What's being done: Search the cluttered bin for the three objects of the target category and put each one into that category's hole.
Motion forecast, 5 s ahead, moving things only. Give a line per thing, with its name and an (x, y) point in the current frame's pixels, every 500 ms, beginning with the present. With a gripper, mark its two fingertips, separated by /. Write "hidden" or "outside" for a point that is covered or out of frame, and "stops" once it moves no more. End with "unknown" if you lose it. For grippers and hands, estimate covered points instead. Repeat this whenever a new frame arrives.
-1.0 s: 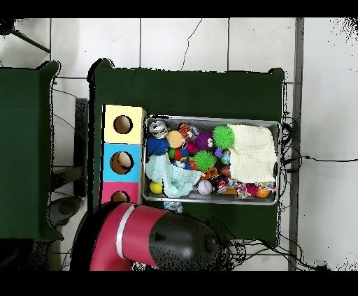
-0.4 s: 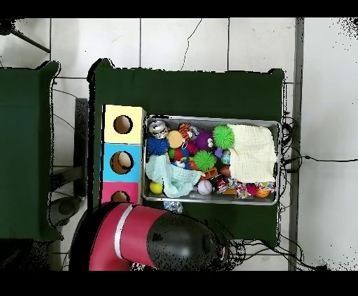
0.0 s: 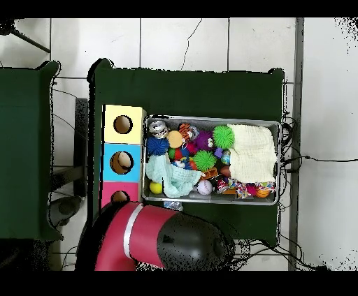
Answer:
gripper: (170, 222)/(178, 216) (173, 224)/(180, 218) (173, 224)/(180, 218) (173, 225)/(180, 219) (185, 241)/(193, 235) (190, 251)/(198, 245) (188, 251)/(196, 245) (178, 242)/(186, 238) (168, 223)/(177, 218) (170, 222)/(179, 217) (173, 221)/(182, 217)

